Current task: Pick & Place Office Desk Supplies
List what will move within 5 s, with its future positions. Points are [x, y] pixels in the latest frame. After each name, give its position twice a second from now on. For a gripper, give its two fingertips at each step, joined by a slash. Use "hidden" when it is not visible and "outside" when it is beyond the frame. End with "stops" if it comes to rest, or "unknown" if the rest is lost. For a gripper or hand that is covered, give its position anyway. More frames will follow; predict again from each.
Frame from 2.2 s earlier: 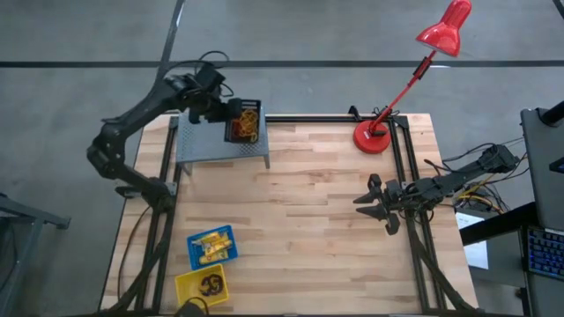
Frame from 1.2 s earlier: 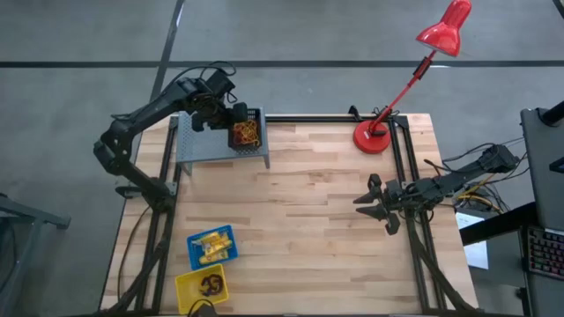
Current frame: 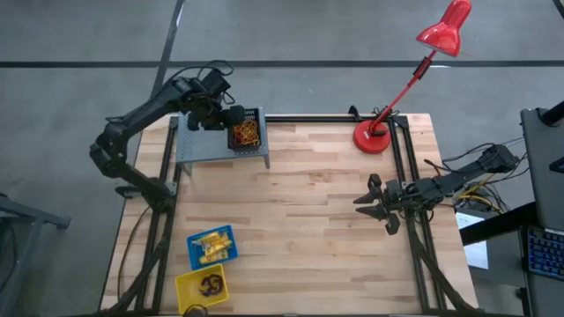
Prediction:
blue basket of yellow packets: [212, 247] [212, 247] [212, 247] [212, 247] [212, 248] [212, 248] [211, 248] [213, 245] [217, 235] [217, 224] [209, 208]
robot's left gripper: [224, 130]/[231, 129] [202, 150]/[209, 152] [206, 197]/[211, 203] [215, 215]/[219, 222] [219, 223]/[221, 230] [220, 225]/[222, 232] [222, 228]/[222, 229] [220, 223]/[220, 224] [221, 212]/[221, 212] [213, 207]/[214, 207] [199, 197]/[200, 197]

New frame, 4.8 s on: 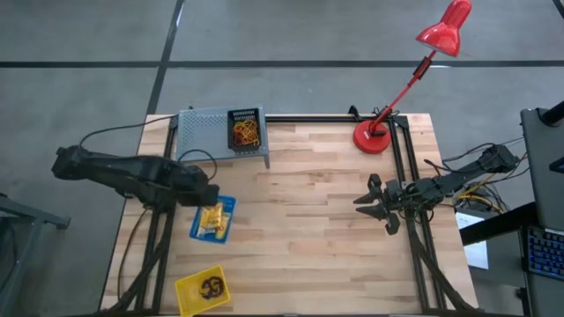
blue basket of yellow packets: [213, 218] [203, 191] [201, 165] [204, 145] [210, 136] [212, 129] [215, 127] [218, 127] stops
robot's left gripper: [204, 205]/[205, 205] [190, 181]/[191, 180] [183, 157]/[184, 156] [190, 134]/[191, 134] [197, 126]/[198, 125] [198, 117]/[198, 117] [201, 120]/[202, 120] [205, 118]/[206, 117] [203, 119]/[209, 118] [193, 121]/[200, 120] [199, 135]/[205, 135]

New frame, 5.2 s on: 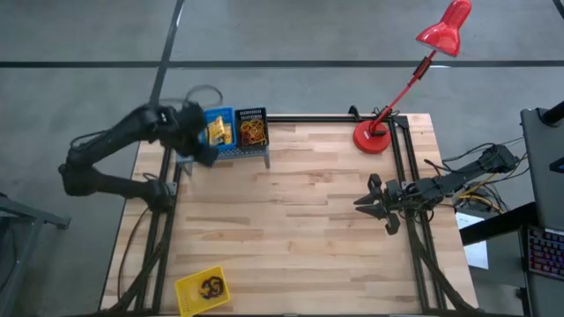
yellow basket of dark rings: [203, 291] [203, 291] [203, 291] [203, 291] [203, 291] [203, 291] [203, 291] [203, 287] [200, 266] [202, 230] [208, 188]
robot's left gripper: [200, 153]/[206, 156] [189, 203]/[193, 209] [181, 249]/[184, 256] [199, 269]/[202, 278] [199, 269]/[202, 281] [199, 269]/[202, 279] [200, 274]/[201, 277] [199, 276]/[199, 277] [190, 261]/[191, 261] [192, 229]/[192, 229] [194, 188]/[195, 188]

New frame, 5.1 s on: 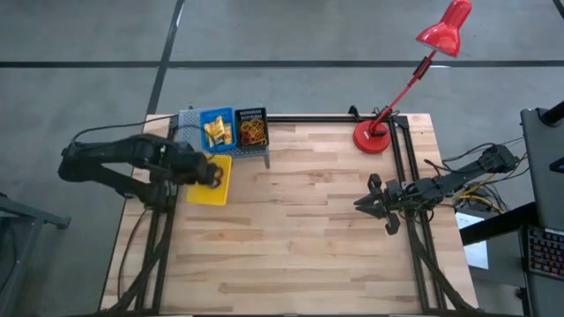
yellow basket of dark rings: [210, 180] [203, 148] [189, 124] [185, 120] [182, 119] [179, 118] [181, 124] [183, 130] [185, 135] stops
robot's left gripper: [195, 180]/[195, 180] [191, 152]/[191, 152] [174, 127]/[174, 127] [170, 125]/[171, 125] [165, 123]/[166, 123] [164, 123]/[164, 123] [168, 140]/[168, 140] [169, 137]/[170, 136] [170, 138]/[174, 138] [166, 138]/[174, 137] [160, 116]/[169, 114]

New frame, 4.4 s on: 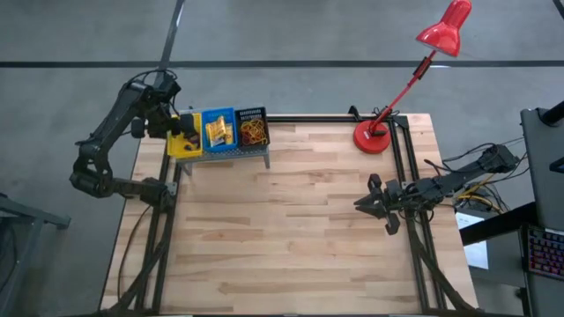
robot's left gripper: [167, 139]/[175, 138] [161, 121]/[170, 119] [184, 95]/[190, 97] [256, 128]/[258, 133] [262, 163]/[262, 163] [224, 163]/[224, 164] [214, 171]/[214, 171] [217, 170]/[217, 171] [220, 174]/[220, 174] [223, 178]/[223, 178] [223, 178]/[223, 178]

